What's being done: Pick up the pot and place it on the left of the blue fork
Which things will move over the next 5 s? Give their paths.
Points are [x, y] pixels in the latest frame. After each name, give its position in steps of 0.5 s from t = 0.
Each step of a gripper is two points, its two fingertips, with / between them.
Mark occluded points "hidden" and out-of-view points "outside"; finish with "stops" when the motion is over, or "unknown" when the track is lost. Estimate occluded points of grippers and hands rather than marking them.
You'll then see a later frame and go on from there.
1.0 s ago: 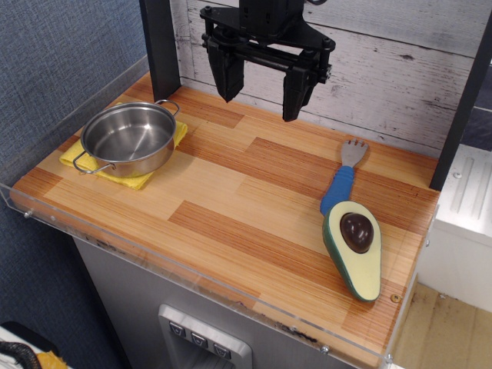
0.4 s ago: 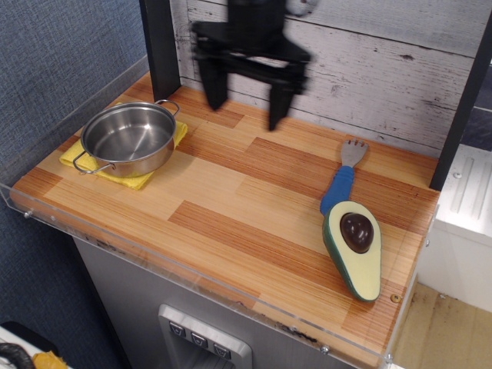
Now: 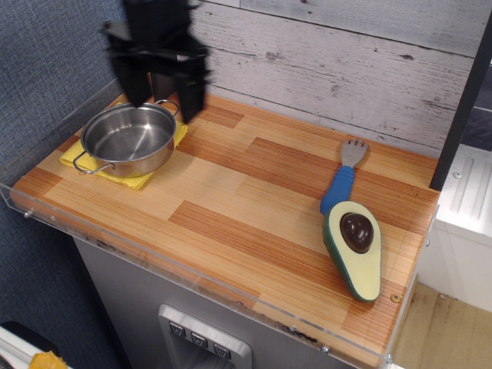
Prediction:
small steel pot: [128, 139] [128, 139] [128, 139] [120, 141] [111, 143] [112, 145] [152, 119] [240, 109] [278, 124] [291, 141] [265, 153]
black robot gripper: [138, 106]/[188, 122] [109, 134]/[158, 147] [108, 152]/[155, 164] [124, 151]/[152, 160] [139, 150]/[149, 155] [136, 147]/[147, 152] [165, 106]/[176, 111] [264, 100]/[275, 106] [303, 114]/[313, 119] [319, 146]/[329, 153] [293, 164]/[303, 170]

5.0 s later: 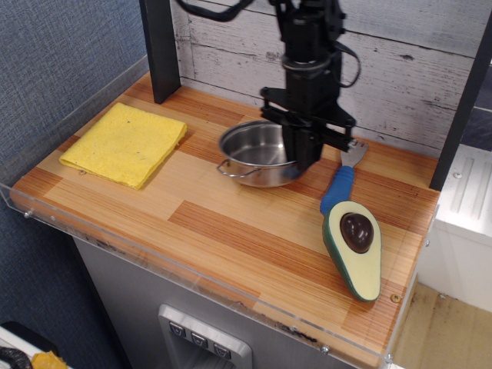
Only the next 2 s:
small steel pot: [265, 153] [249, 161] [254, 167] stops
black robot gripper: [293, 164]/[303, 170] [281, 164]/[298, 171] [298, 121]/[344, 137] [279, 64]/[338, 81] [248, 63]/[311, 78]

